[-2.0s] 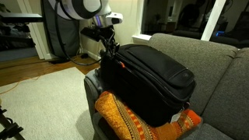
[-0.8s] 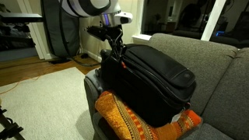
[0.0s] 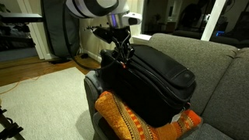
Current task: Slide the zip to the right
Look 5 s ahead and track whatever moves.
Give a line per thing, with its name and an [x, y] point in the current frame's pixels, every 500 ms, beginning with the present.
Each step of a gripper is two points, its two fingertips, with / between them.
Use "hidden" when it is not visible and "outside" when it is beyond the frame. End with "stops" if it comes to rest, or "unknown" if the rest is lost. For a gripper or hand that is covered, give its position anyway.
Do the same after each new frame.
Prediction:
black suitcase zipper pull: [125, 65] [129, 68] [134, 71] [136, 73] [138, 74] stops
gripper: [128, 63]/[127, 62] [132, 66]/[130, 65] [137, 69]/[136, 68] [140, 72]/[138, 71] [143, 78]/[141, 77] [150, 93]/[149, 91] [147, 88]/[139, 81] [153, 81]/[139, 73] [152, 80]/[136, 73] [149, 79]/[133, 73] [141, 80]/[125, 74]

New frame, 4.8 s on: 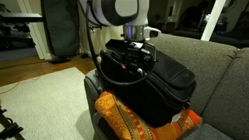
black suitcase zipper pull: [138, 74] [138, 74] [138, 74] [138, 74] [138, 74] [138, 74] [139, 75] [141, 75] [145, 76] [149, 80] [153, 83]
gripper: [145, 79]/[129, 73] [141, 80]/[125, 75] [143, 79]/[127, 74] [145, 77]/[129, 72] [146, 76]/[131, 72] [143, 77]/[134, 74] [141, 77]/[138, 76] [144, 76]/[141, 75] [147, 77]/[144, 76] [151, 80]/[148, 79] [156, 85]/[152, 83]

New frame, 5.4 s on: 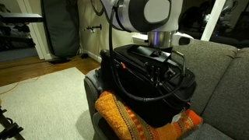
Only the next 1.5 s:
black suitcase zipper pull: [157, 86] [161, 89] [162, 92] [163, 93]
gripper: [159, 89]/[156, 87] [163, 93]/[160, 91] [165, 95]/[161, 93] [175, 101]/[160, 92]

